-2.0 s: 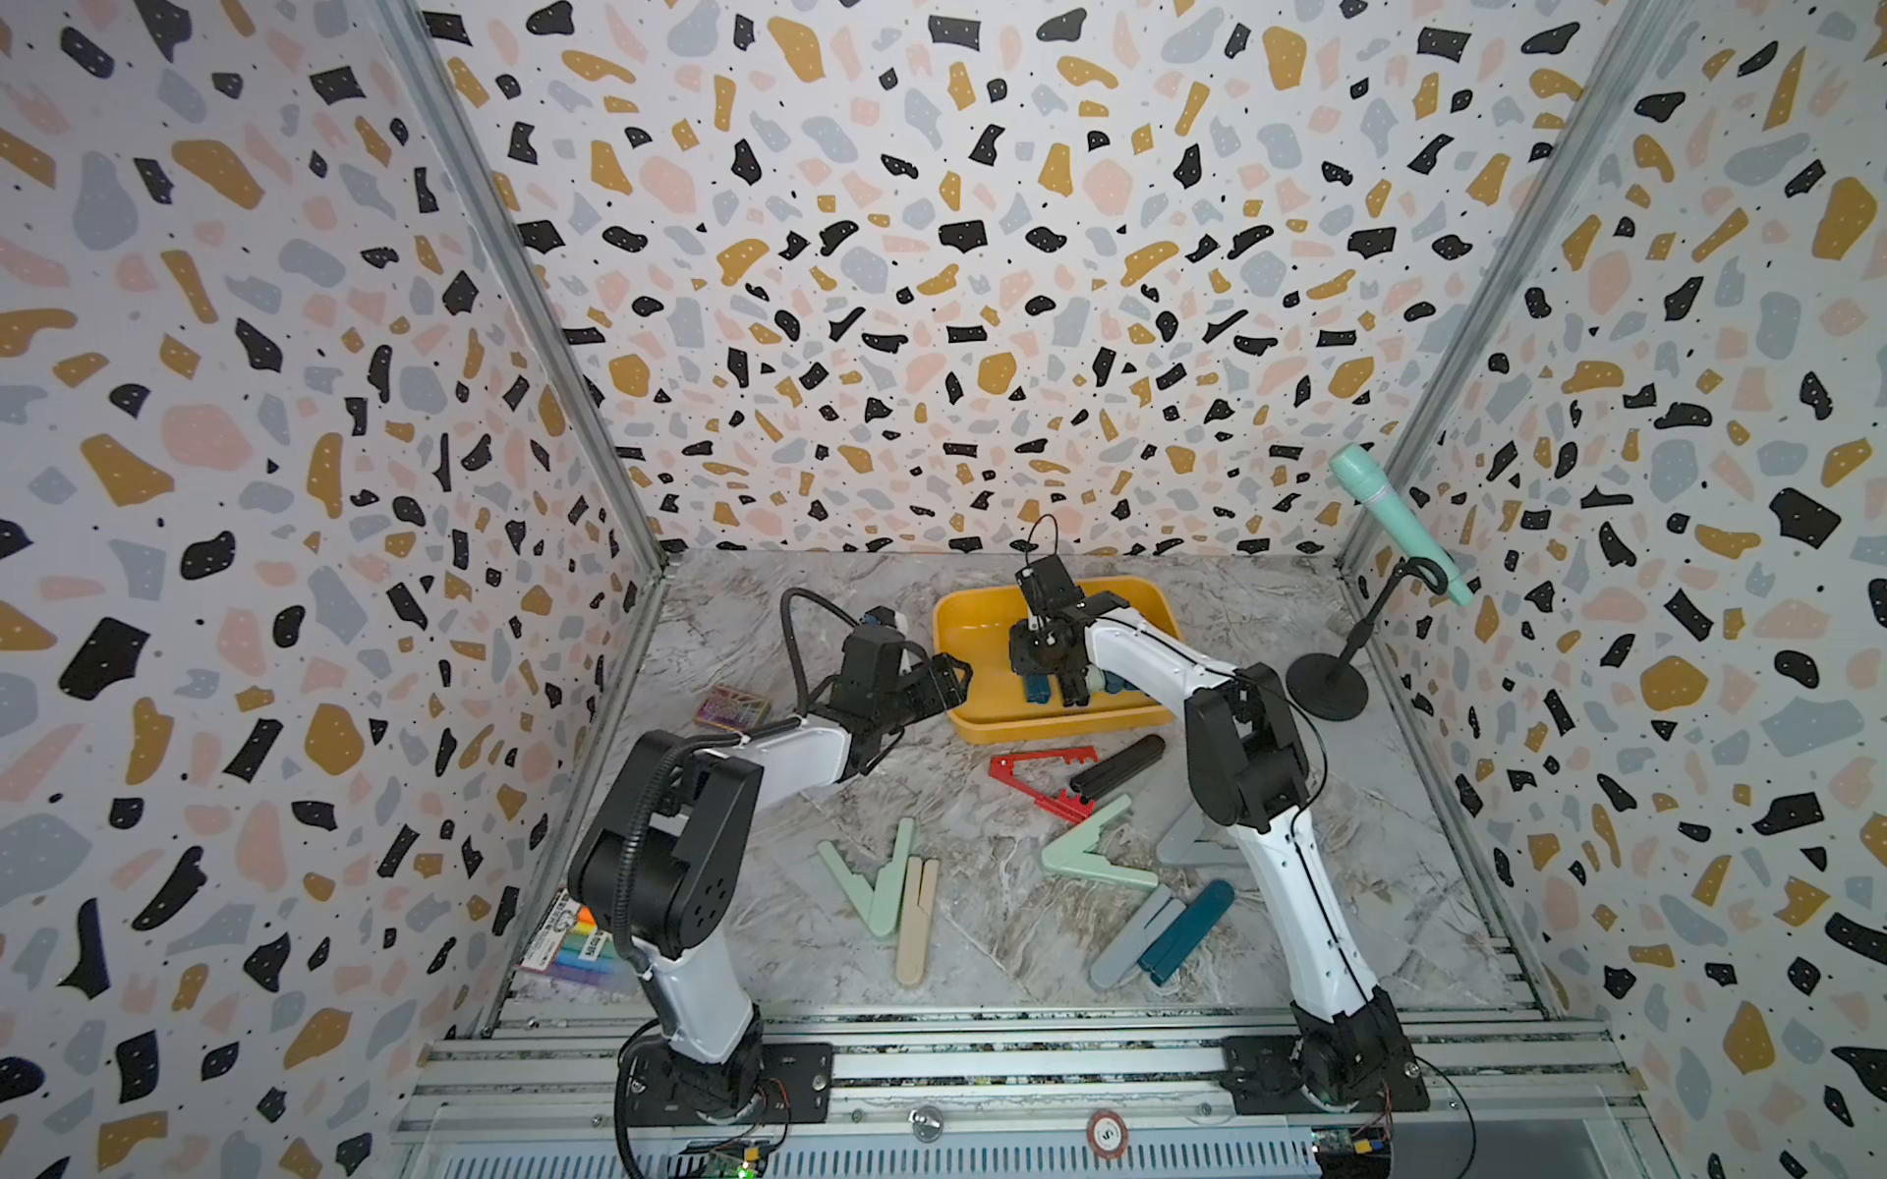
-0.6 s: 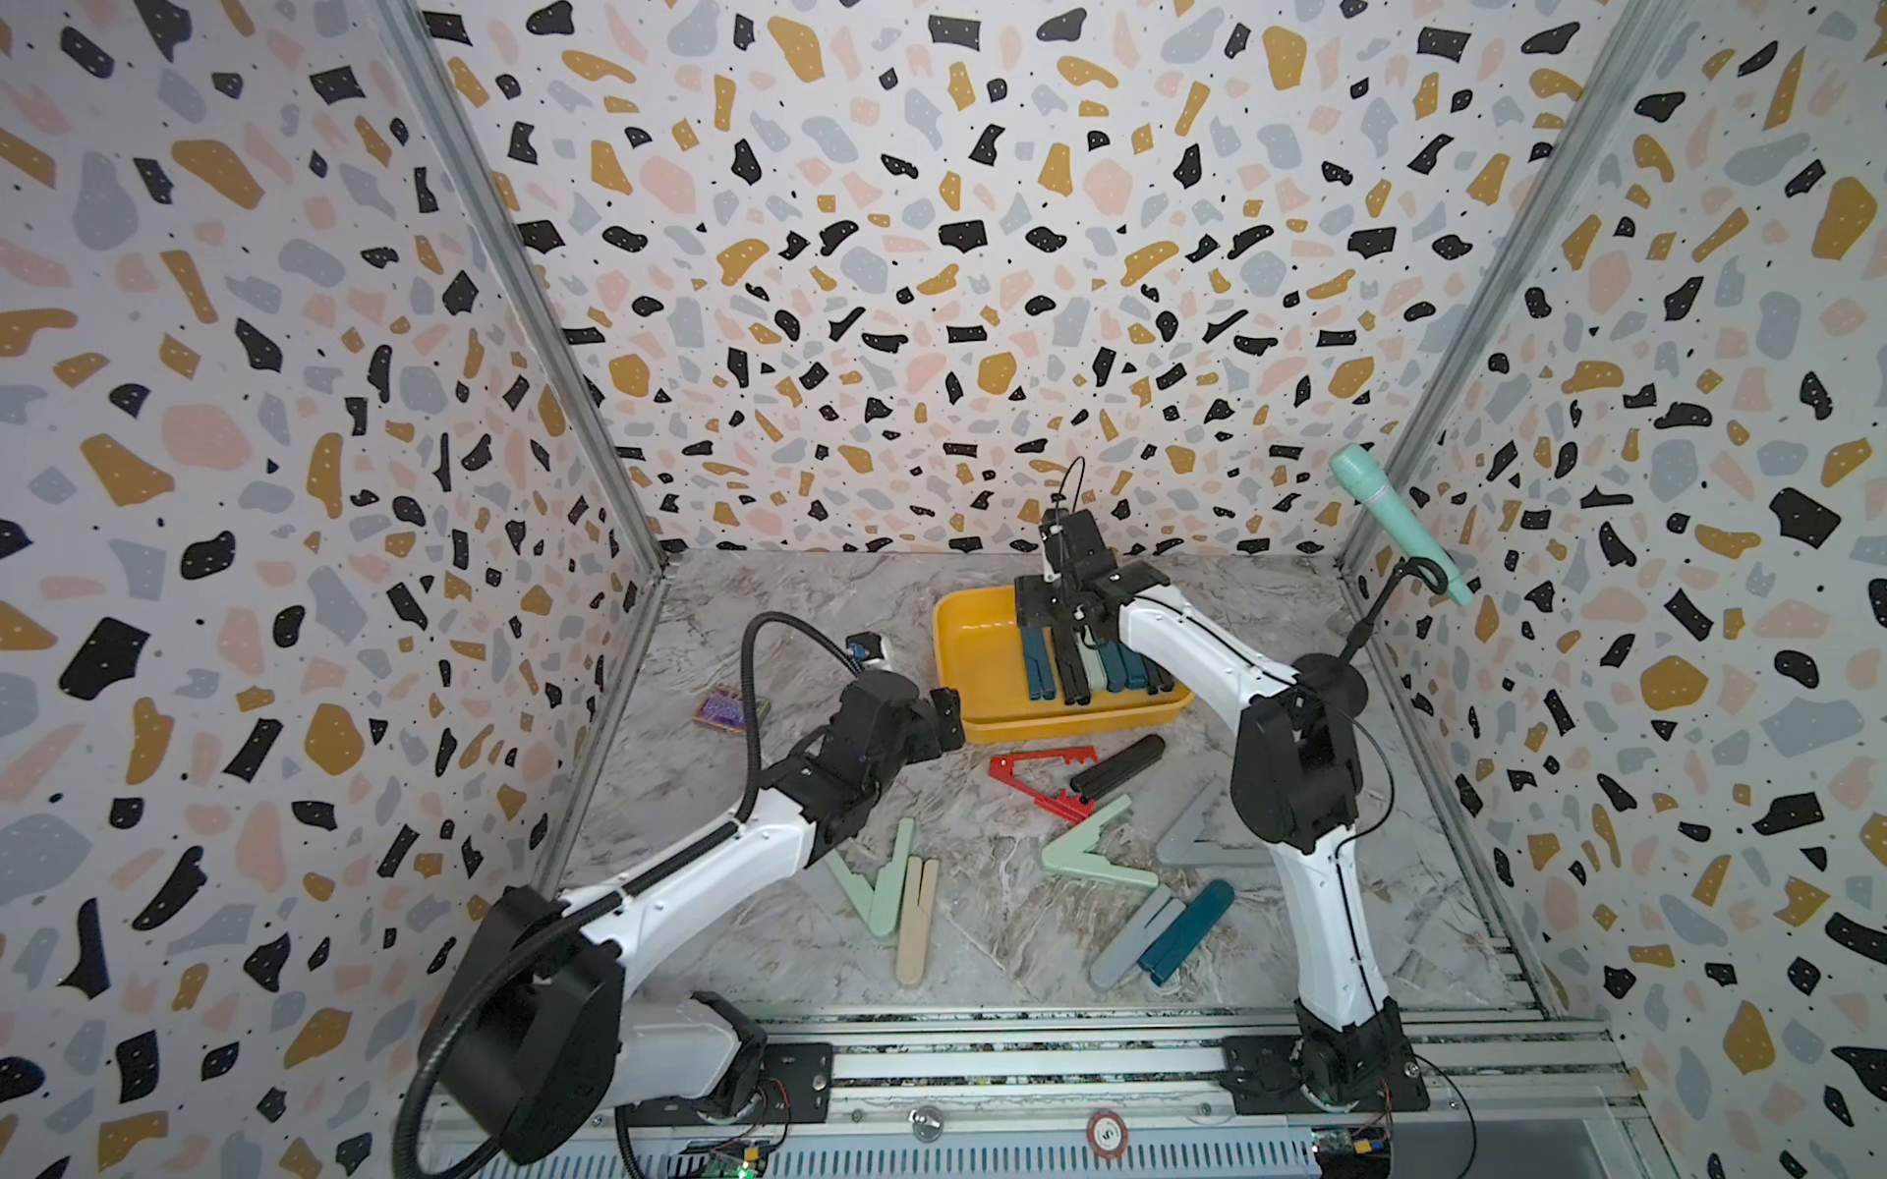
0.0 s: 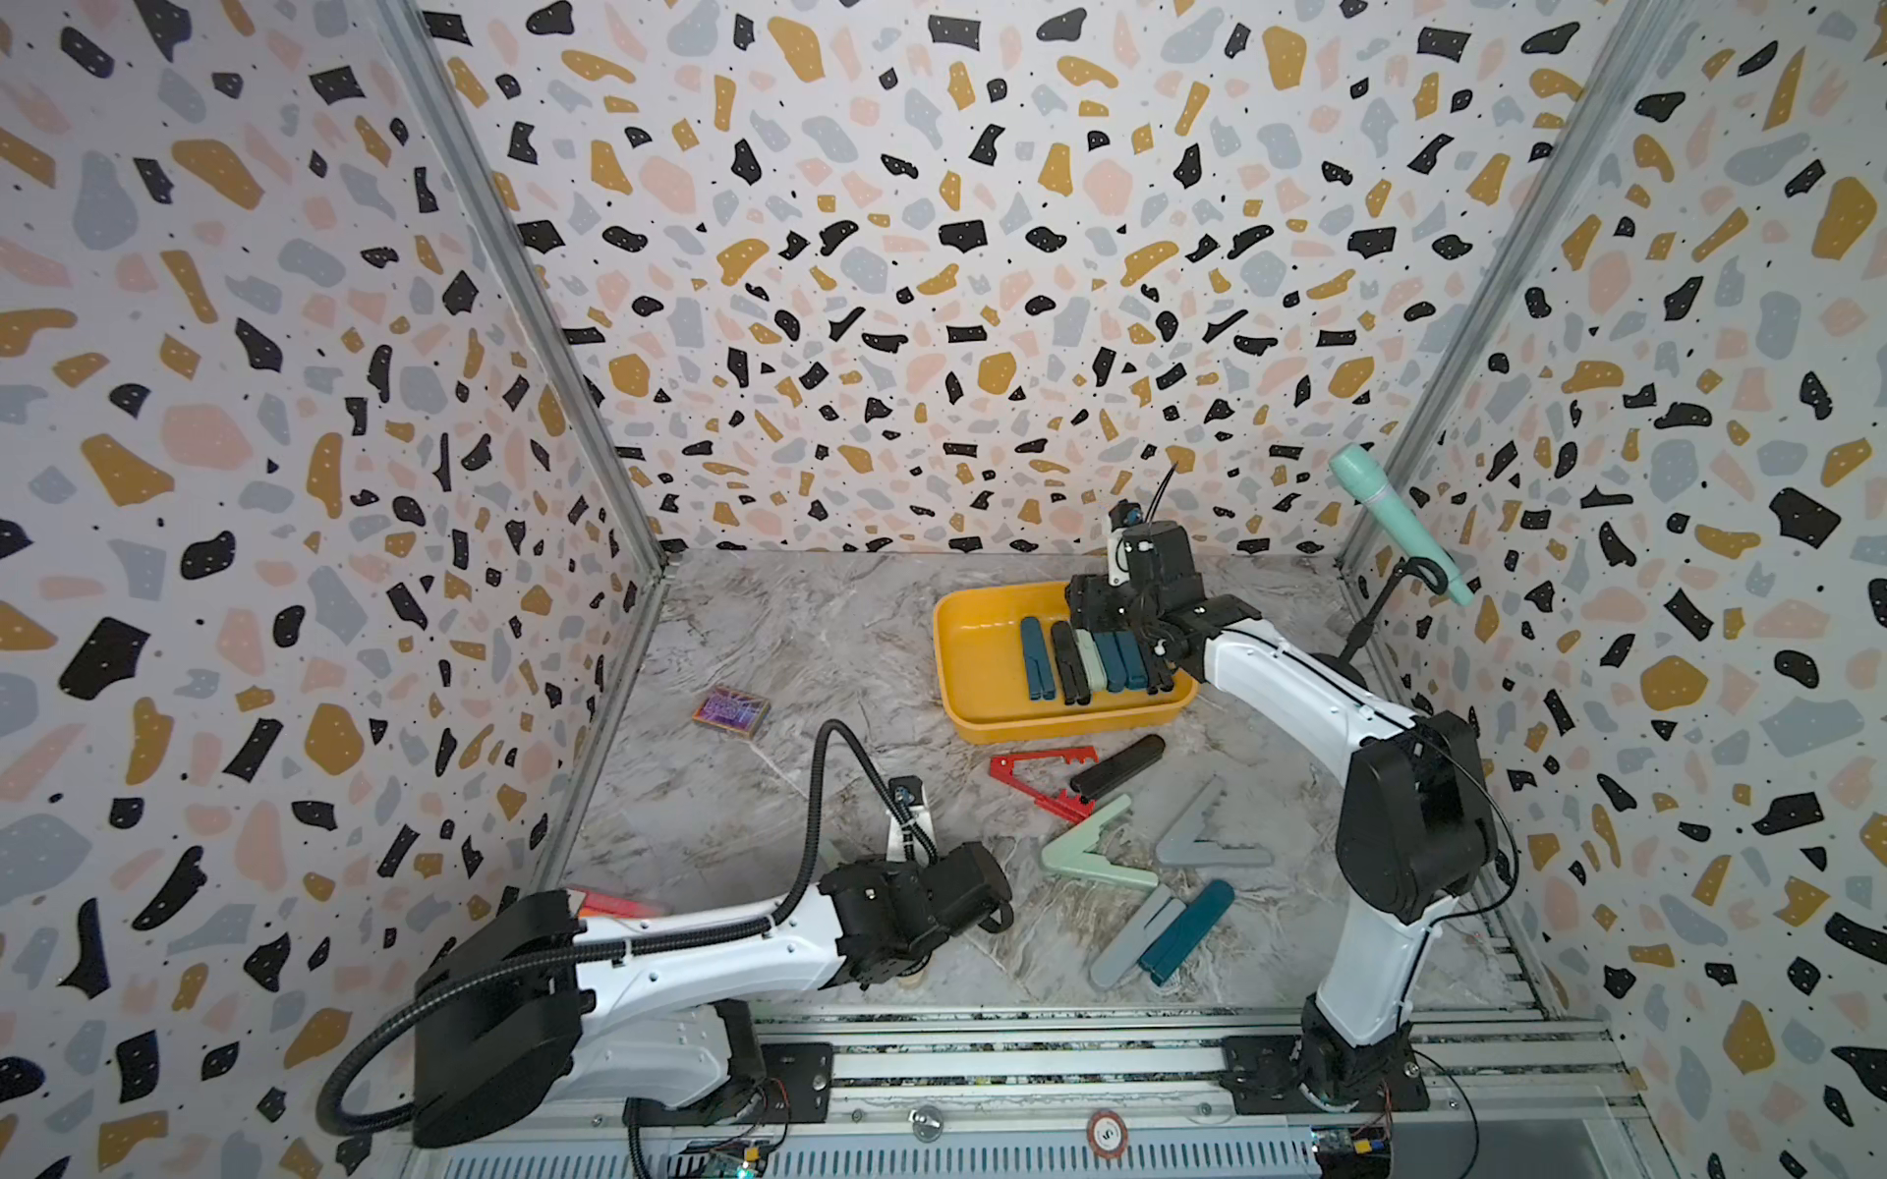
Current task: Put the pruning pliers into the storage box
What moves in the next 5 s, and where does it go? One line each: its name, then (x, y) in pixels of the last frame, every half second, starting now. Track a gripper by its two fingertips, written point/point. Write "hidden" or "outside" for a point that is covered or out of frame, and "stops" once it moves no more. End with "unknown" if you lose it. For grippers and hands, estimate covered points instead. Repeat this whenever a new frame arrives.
beige pliers: (917, 920) (917, 920) hidden hidden hidden hidden hidden (1012, 660) stops
robot's left gripper: (892, 859)/(967, 847) (903, 899)/(965, 888) (903, 917)/(956, 908) (925, 912)/(948, 910) (971, 803)/(994, 801) (993, 631)/(1014, 630) (997, 650)/(1015, 649) (990, 666)/(1014, 665) (990, 662)/(1008, 661) (992, 659)/(1013, 657) (998, 657)/(1027, 651)
robot's right gripper: (1068, 589)/(1118, 587) (1087, 589)/(1137, 589) (1085, 589)/(1134, 589) (1096, 594)/(1145, 595) (1168, 600)/(1221, 606) (1197, 630)/(1249, 637) (1219, 628)/(1272, 635) (1230, 624)/(1283, 632) (1246, 624)/(1300, 635) stops

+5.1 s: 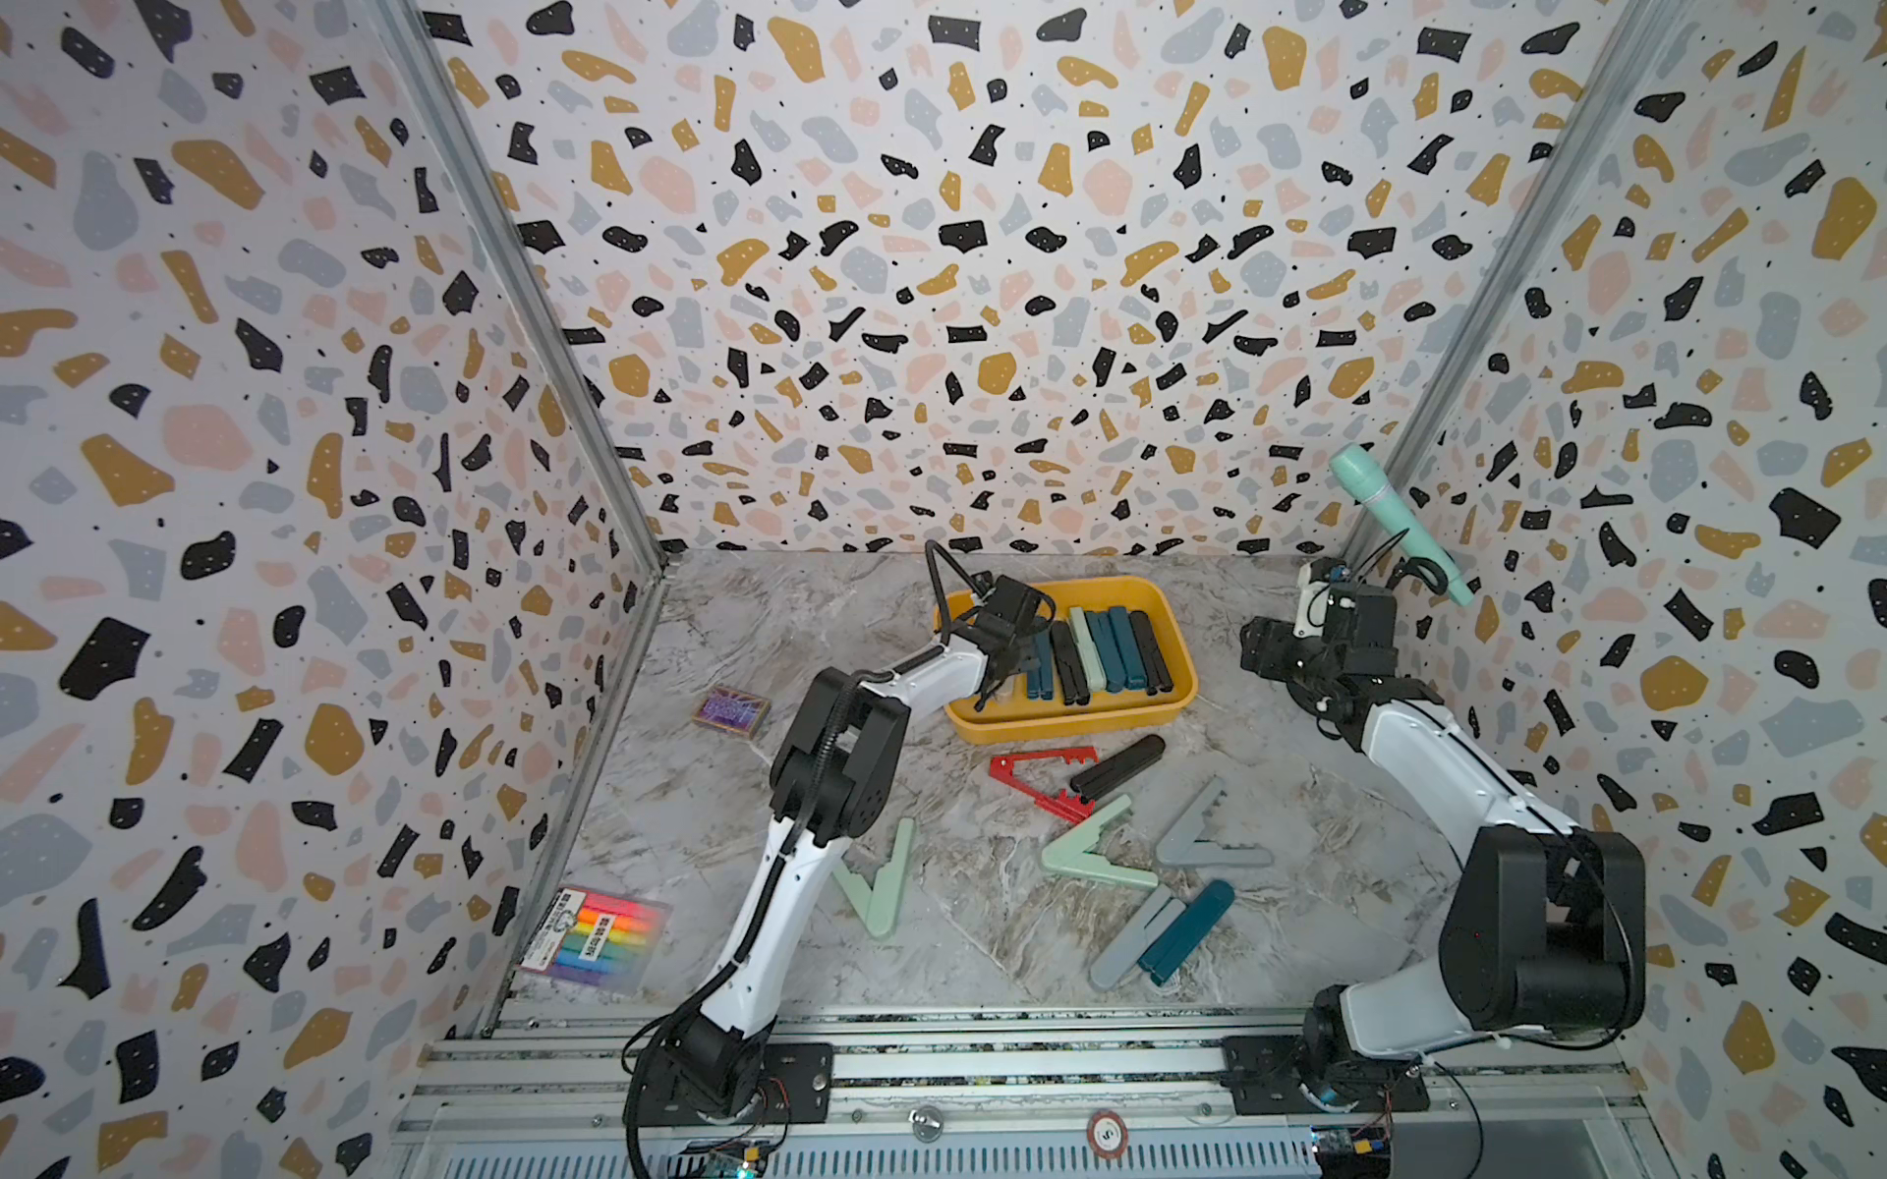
robot's left gripper: (999, 657)/(1027, 649) (1003, 659)/(1029, 650) (960, 638)/(1023, 621) (877, 805)/(951, 776) (833, 876)/(906, 840) (844, 886)/(917, 855) (847, 875)/(915, 850) (876, 839)/(934, 824) (879, 808)/(944, 800) (887, 779)/(962, 780) (887, 772)/(963, 775)
robot's right gripper: (1244, 630)/(1297, 641) (1242, 630)/(1294, 641) (1247, 638)/(1300, 649) (1250, 633)/(1304, 647) (1250, 633)/(1304, 646) (1250, 633)/(1304, 646) (1251, 633)/(1305, 647) (1221, 681)/(1272, 694) (1223, 730)/(1274, 756) (1197, 786)/(1252, 830) (1190, 818)/(1244, 874)

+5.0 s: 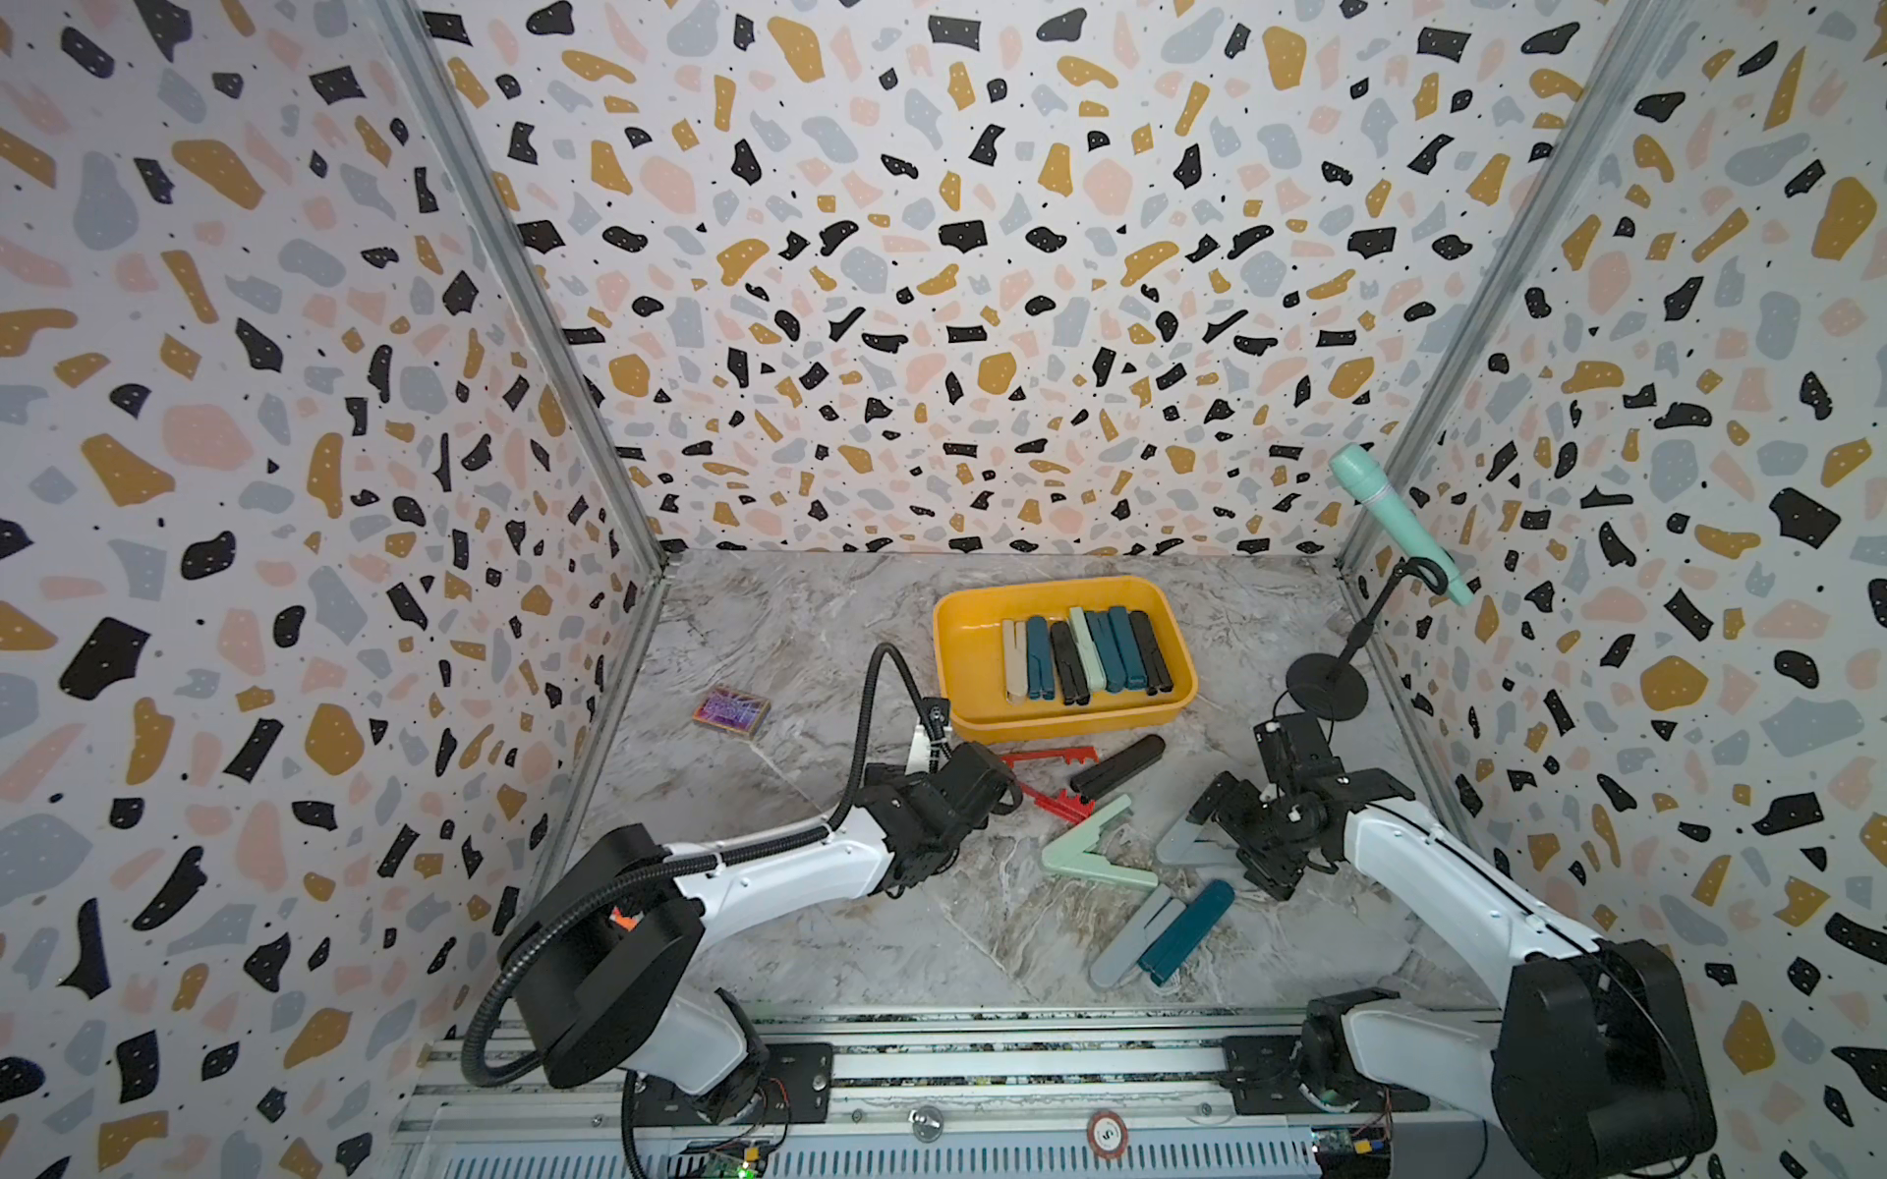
gray pliers: (1206, 831) (1203, 821) (1200, 811) (1199, 807) (1197, 802) (1211, 803) (1203, 793) (1115, 735) (1026, 678) (986, 659) (987, 663)
robot's left gripper: (887, 772)/(963, 775) (877, 776)/(953, 781) (858, 787)/(935, 789) (852, 793)/(929, 794) (847, 794)/(925, 794) (835, 798)/(914, 795) (819, 792)/(899, 781) (797, 771)/(875, 749) (806, 772)/(884, 750) stops
robot's right gripper: (1190, 818)/(1244, 874) (1181, 820)/(1235, 875) (1182, 796)/(1236, 846) (1185, 792)/(1240, 844) (1171, 780)/(1227, 830) (1203, 788)/(1220, 800) (1215, 771)/(1237, 780) (1078, 615)/(1099, 620) (976, 633)/(995, 634) (967, 637)/(986, 636) (973, 649)/(993, 648)

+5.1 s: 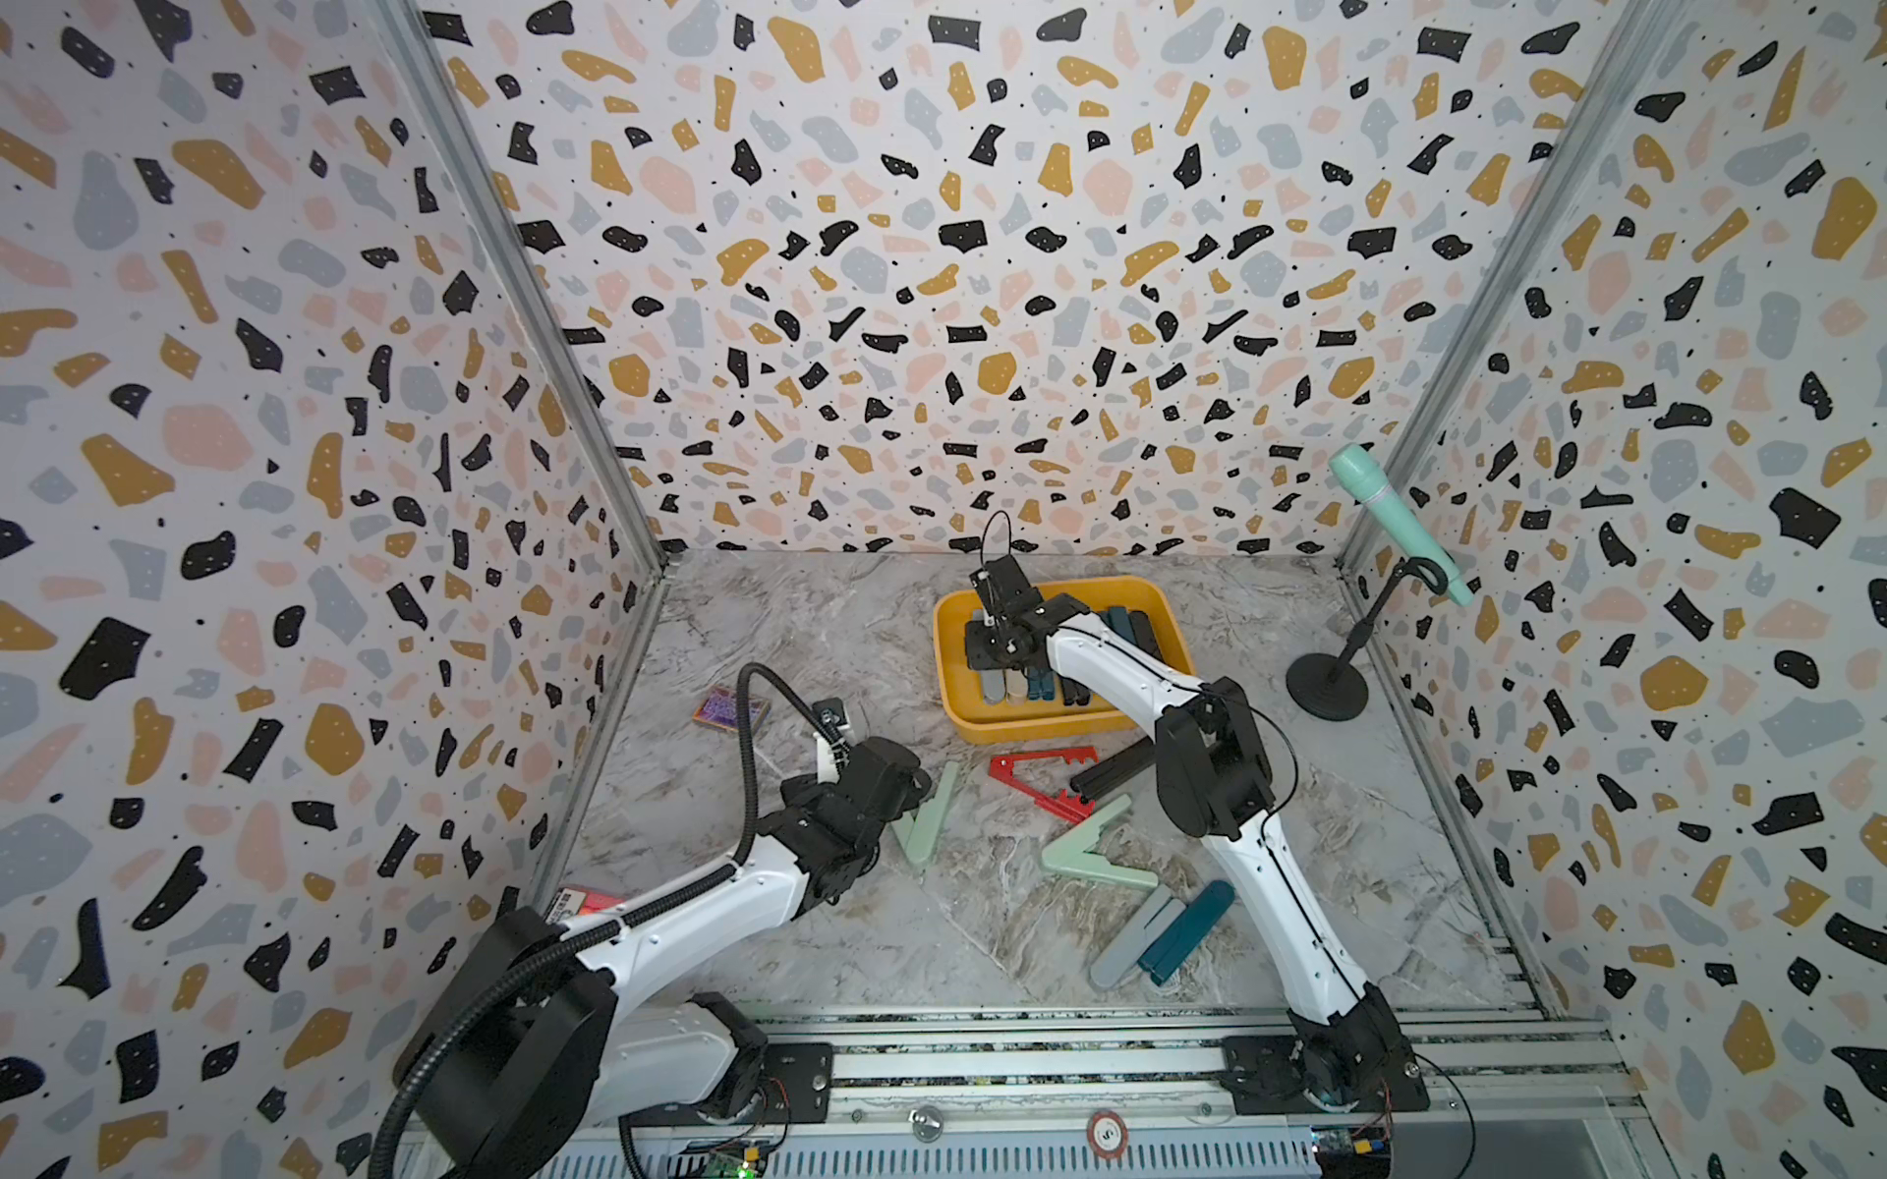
mint green pliers: (1097, 849) (1097, 849) (1097, 849) (1097, 849) (1097, 849) (1097, 849) (1097, 849) (1097, 849) (1105, 853) (1123, 863) (1146, 865)
robot's left gripper: (811, 779)/(887, 759) (811, 779)/(887, 759) (811, 780)/(887, 760) (811, 780)/(887, 760) (812, 780)/(888, 760) (819, 769)/(896, 750) (985, 760)/(1053, 804) (1034, 806)/(1078, 871) (1068, 829)/(1095, 893) (1102, 836)/(1122, 897) (1126, 829)/(1145, 889)
robot's right gripper: (974, 650)/(994, 649) (978, 669)/(1003, 666) (974, 667)/(1004, 664) (972, 657)/(1005, 655) (973, 613)/(1008, 614) (1014, 625)/(1054, 623) (1181, 651)/(1227, 662) (1226, 670)/(1272, 687) (1250, 683)/(1295, 702) (1260, 691)/(1305, 712) (1268, 699)/(1312, 722)

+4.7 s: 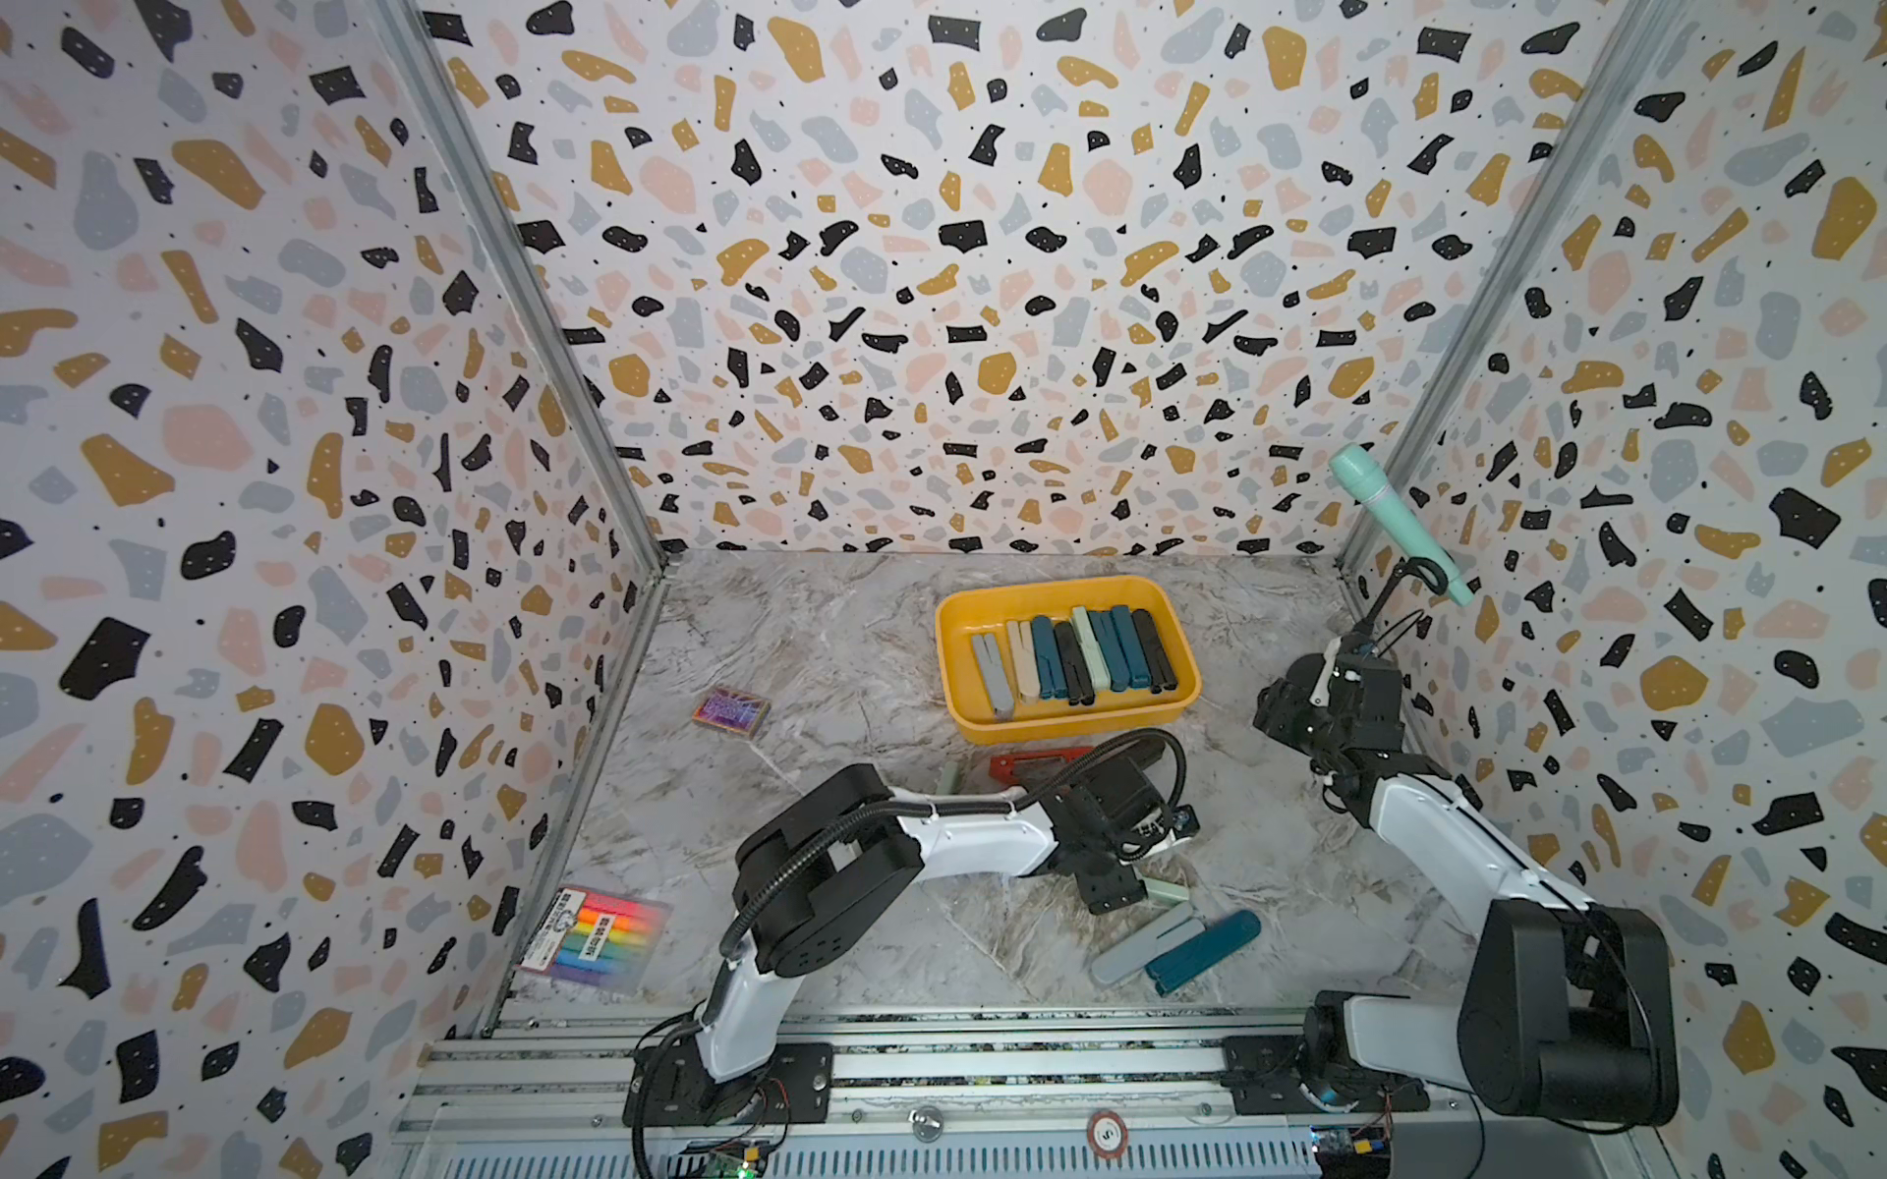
mint green pliers: (1135, 870) (1156, 861) (1158, 830) (1146, 758) hidden hidden hidden hidden hidden hidden (976, 669)
robot's left gripper: (1113, 836)/(1133, 896) (1138, 833)/(1153, 885) (1145, 842)/(1152, 862) (1128, 775)/(1142, 792) (989, 671)/(1009, 674) (966, 665)/(985, 664) (959, 671)/(977, 668) (958, 677)/(975, 674) (965, 673)/(982, 671) (969, 671)/(987, 671) (967, 657)/(995, 656)
robot's right gripper: (1264, 694)/(1309, 716) (1270, 701)/(1314, 724) (1274, 707)/(1318, 730) (1275, 707)/(1319, 730) (1233, 703)/(1275, 721) (1225, 698)/(1265, 714) (1232, 692)/(1272, 708) stops

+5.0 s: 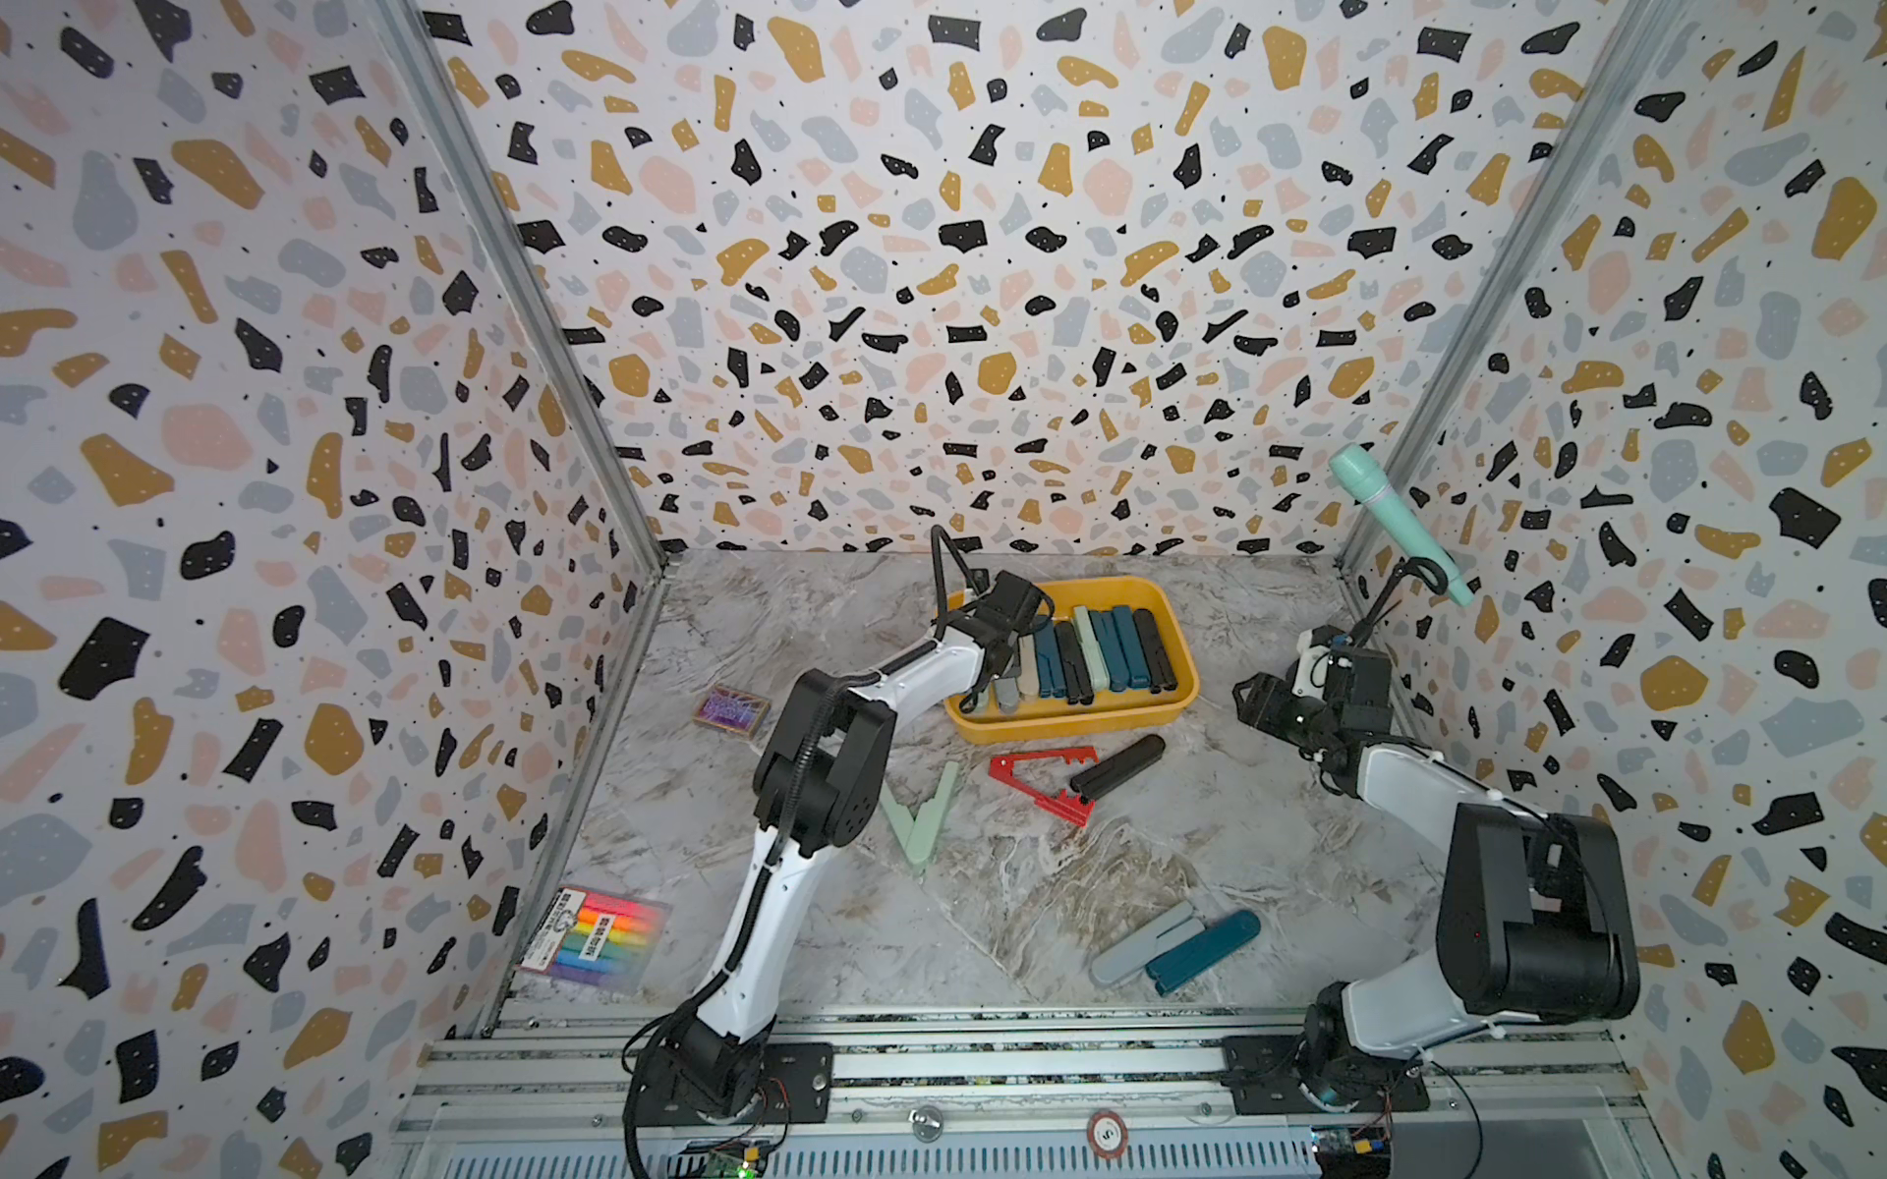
robot's left gripper: (968, 657)/(995, 656) (960, 631)/(1001, 627) (926, 635)/(989, 630) (867, 776)/(942, 760) (893, 809)/(965, 792) (885, 807)/(958, 788) (888, 820)/(960, 802) (877, 812)/(946, 795) (903, 808)/(930, 802) (893, 811)/(915, 805) (911, 716)/(934, 710)

